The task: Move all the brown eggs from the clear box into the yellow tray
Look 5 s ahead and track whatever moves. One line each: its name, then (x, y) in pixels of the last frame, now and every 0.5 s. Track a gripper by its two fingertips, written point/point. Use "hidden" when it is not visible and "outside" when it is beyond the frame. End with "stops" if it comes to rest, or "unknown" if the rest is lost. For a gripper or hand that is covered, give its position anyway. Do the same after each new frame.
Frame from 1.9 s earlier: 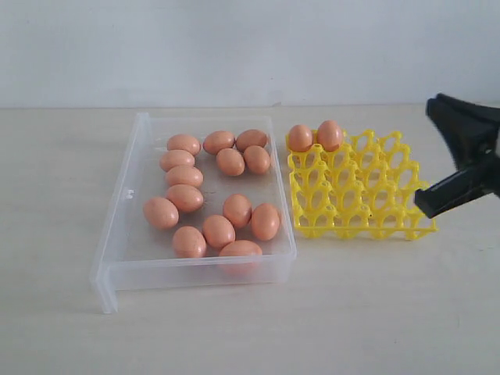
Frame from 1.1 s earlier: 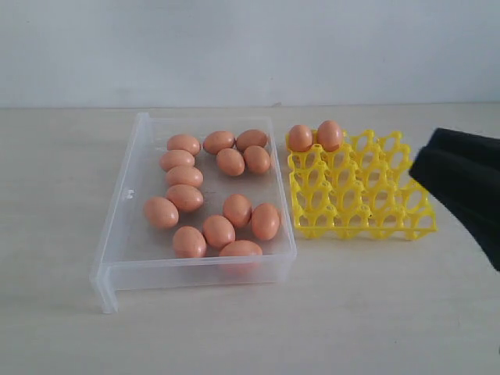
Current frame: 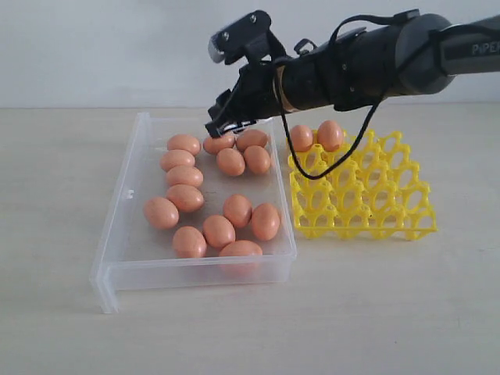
brown egg: (219, 142) (219, 142) hidden hidden hidden hidden hidden hidden hidden hidden (301, 86)
brown egg: (230, 162) (230, 162) (230, 162) (230, 162) (230, 162) (231, 162) (224, 157) (227, 151) (219, 159) (211, 167) (217, 166)
robot's right gripper: (208, 110)/(231, 94) (164, 57)/(165, 57) (205, 114)/(230, 100) (215, 148)/(236, 133) (208, 154)/(229, 140) (215, 166)/(236, 151) (209, 159)/(228, 149) (210, 143)/(229, 133) (221, 88)/(242, 78) (248, 81)/(270, 69) (364, 67)/(391, 66)

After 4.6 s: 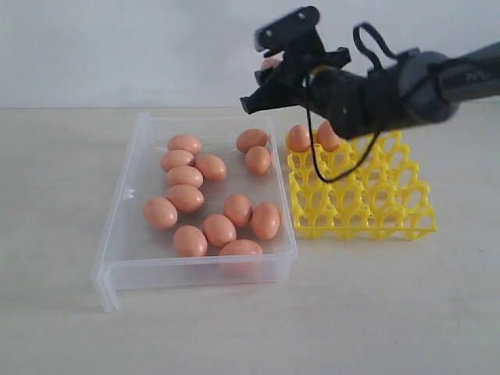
brown egg: (272, 70) (308, 90) (344, 110) (364, 121) (353, 116) (360, 121) (362, 127) (361, 129) (360, 134) stops
brown egg: (210, 167) (219, 165) (228, 163) (233, 162) (233, 162) (233, 162) (233, 162) (233, 162) (233, 162) hidden (233, 162)
robot's right gripper: (259, 72)/(283, 60) (371, 65)/(395, 62) (370, 110)/(385, 102) (355, 118)/(370, 115) (340, 113)/(356, 111) (347, 118)/(363, 115) (349, 123)/(366, 121) (343, 123)/(366, 120) (347, 73)/(369, 72) (219, 175)/(236, 148) (170, 134)/(195, 110)

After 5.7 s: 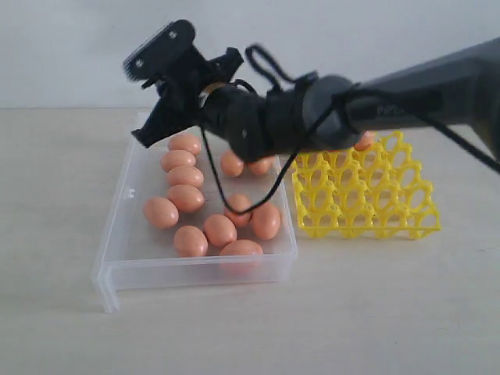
brown egg: (184, 198) (184, 198) (187, 197) (184, 179) (185, 151) (238, 119) (290, 96) (317, 50) (377, 49) (404, 92) (398, 120)
brown egg: (161, 213) (161, 213) (160, 213) (170, 207) (202, 194) (206, 190) stops
brown egg: (184, 177) (184, 177) (184, 176) (176, 167) (188, 175) (215, 182) (234, 186) stops
brown egg: (177, 161) hidden hidden (162, 153) (158, 156) (157, 159) (158, 160) (167, 156) (171, 154) stops
robot's right gripper: (158, 80)/(158, 80) (166, 186)/(184, 166) (166, 194)/(183, 175) (162, 186)/(180, 171) (167, 162)/(179, 148) (215, 96)/(227, 82) (270, 109)/(286, 92) (349, 54)/(373, 36) (346, 65)/(369, 58) (385, 104)/(403, 102) (380, 127)/(397, 127)

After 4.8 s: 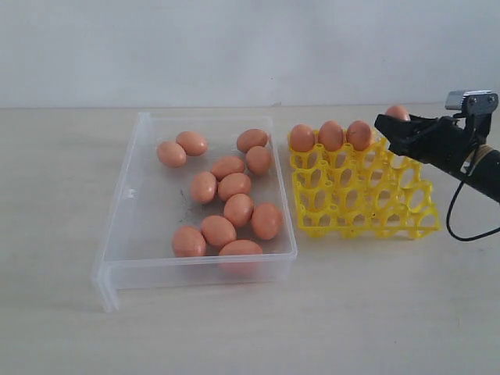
brown egg: (398, 120) (399, 122) (389, 123) (385, 130) (384, 135) (385, 136) (386, 133) (386, 132) (385, 134) (385, 134) hidden
robot's right gripper: (376, 122)/(393, 120) (379, 123)/(394, 124) (369, 123)/(385, 122) (371, 121)/(389, 121) (378, 99)/(400, 102) (385, 94)/(398, 95) (389, 123)/(389, 123) (363, 134)/(363, 134) (332, 55)/(332, 55) (272, 112)/(272, 112) (241, 143)/(241, 143)

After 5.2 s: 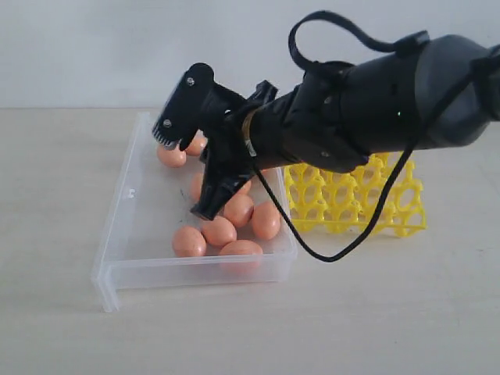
brown egg: hidden (227, 168) (227, 168) (226, 167) (225, 165) (218, 152) (201, 124) (226, 104) (305, 119) (313, 131) (295, 133)
robot's right gripper: (208, 152)/(208, 151) (194, 74)/(195, 74) (213, 162)/(242, 158) (205, 157)/(232, 160) (205, 157)/(229, 158) (207, 153)/(230, 146) (150, 119)/(170, 101) (220, 104)/(235, 91) (303, 119)/(319, 108) (302, 133)/(315, 125) (292, 132)/(305, 124)

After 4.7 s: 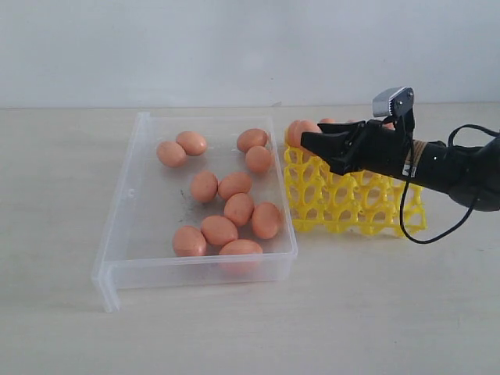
brown egg: (385, 134) (385, 134) (386, 134) (387, 134) (386, 134) hidden hidden (373, 129) (373, 129) hidden (373, 129)
brown egg: (308, 137) (287, 130) (293, 138) (298, 140) (296, 144) (298, 151) (287, 148) stops
brown egg: (298, 134) hidden (299, 134) (299, 134) (299, 134) (298, 134) (287, 134) (288, 130) (288, 130) hidden (288, 130)
brown egg: (327, 133) hidden (327, 133) (327, 133) (326, 133) hidden (314, 131) hidden (316, 128) hidden (316, 128)
robot's right gripper: (301, 138)/(314, 130) (281, 131)/(293, 123) (286, 144)/(298, 135) (291, 142)/(304, 134) (290, 143)/(303, 135) (284, 133)/(301, 122) (285, 139)/(285, 139) (287, 123)/(287, 123) (306, 57)/(307, 57) (220, 79)/(222, 78) (187, 149)/(211, 133)

